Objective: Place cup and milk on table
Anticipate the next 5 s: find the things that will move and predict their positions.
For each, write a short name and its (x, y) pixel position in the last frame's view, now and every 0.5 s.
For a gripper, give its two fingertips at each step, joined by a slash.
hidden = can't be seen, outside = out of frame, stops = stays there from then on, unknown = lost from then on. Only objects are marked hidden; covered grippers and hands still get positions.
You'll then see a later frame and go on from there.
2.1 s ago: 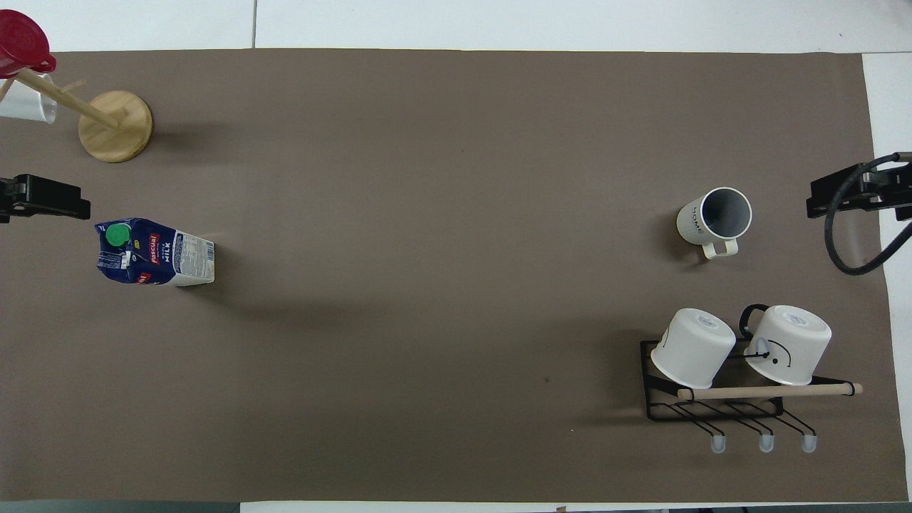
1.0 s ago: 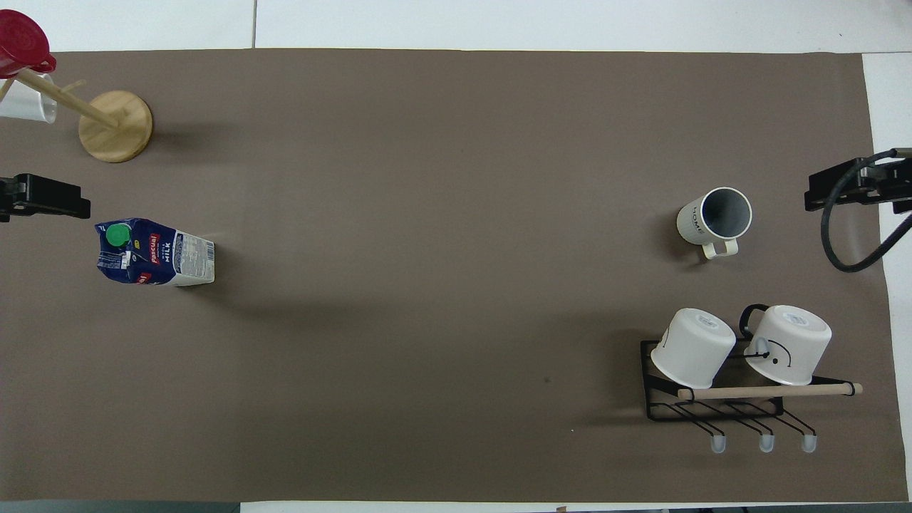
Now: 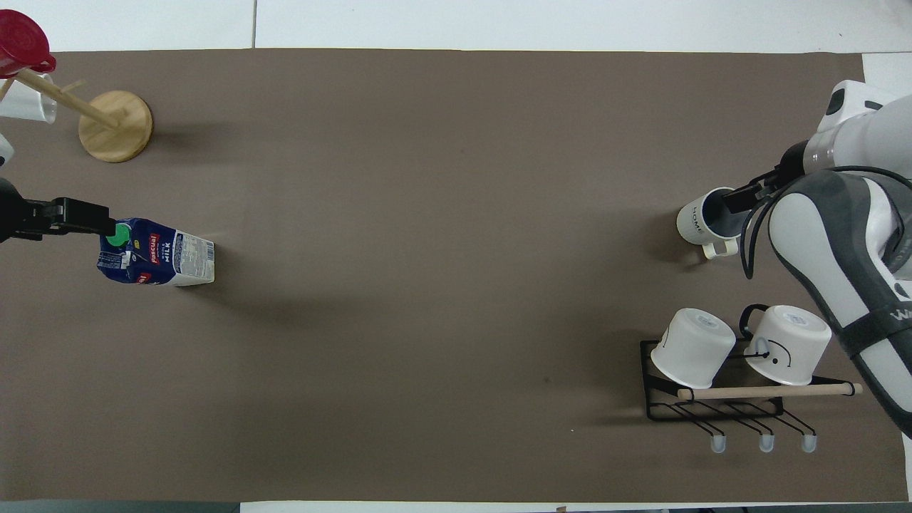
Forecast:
white mug with dark interior: (715, 219) (715, 219) (714, 218) (698, 200) (589, 198) (527, 224) (525, 240) stops
blue milk carton: (155, 254) (155, 254) (155, 254) (155, 254) (155, 254) (155, 253) (154, 247) (137, 211) (225, 191) (359, 206) (426, 215)
robot's left gripper: (106, 225)/(36, 230) (122, 229)/(55, 234) (145, 234)/(83, 240) (150, 237)/(89, 243) (149, 234)/(88, 241) (151, 231)/(94, 238) (139, 230)/(111, 234) (93, 189)/(61, 192) (206, 162)/(174, 168) (371, 182)/(343, 188) (456, 205)/(429, 212)
robot's right gripper: (779, 171)/(729, 198) (770, 181)/(725, 208) (742, 196)/(726, 205) (730, 189)/(728, 190) (611, 192)/(609, 192) (552, 216)/(549, 217) (547, 231)/(544, 232) (547, 235)/(545, 235) (561, 230)/(534, 239) (651, 198)/(588, 205) (815, 205)/(740, 197)

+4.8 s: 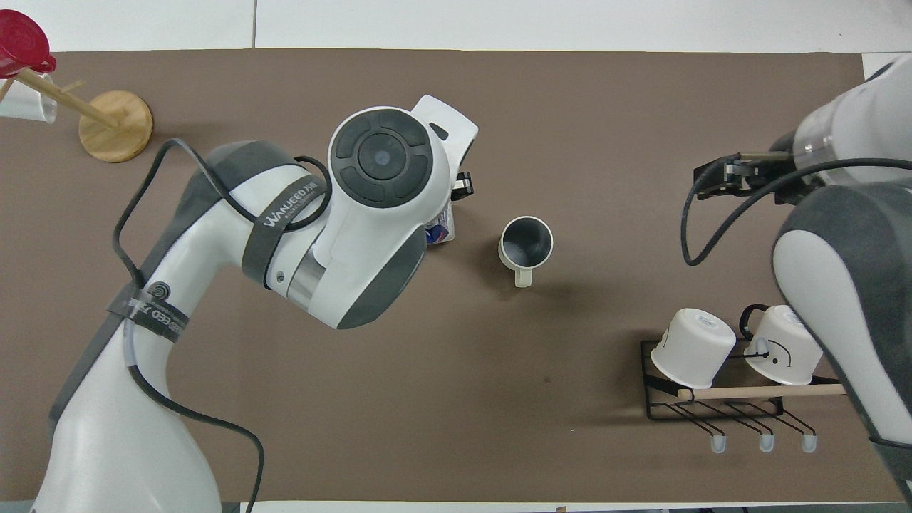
blue milk carton: (426, 215) hidden hidden hidden hidden (455, 234) stops
robot's left gripper: (434, 195)/(407, 201) (468, 213)/(441, 220) (472, 225)/(446, 231) (472, 228)/(446, 233) (484, 222)/(427, 234) (422, 207)/(354, 225) (284, 182)/(215, 197) (153, 180)/(76, 190) (82, 192)/(0, 200) (57, 207)/outside (57, 212)/outside
robot's right gripper: (772, 195)/(700, 191) (887, 209)/(806, 199) outside/(841, 196) outside/(832, 200) outside/(828, 200) (903, 208)/(816, 201) (896, 214)/(811, 207) stops

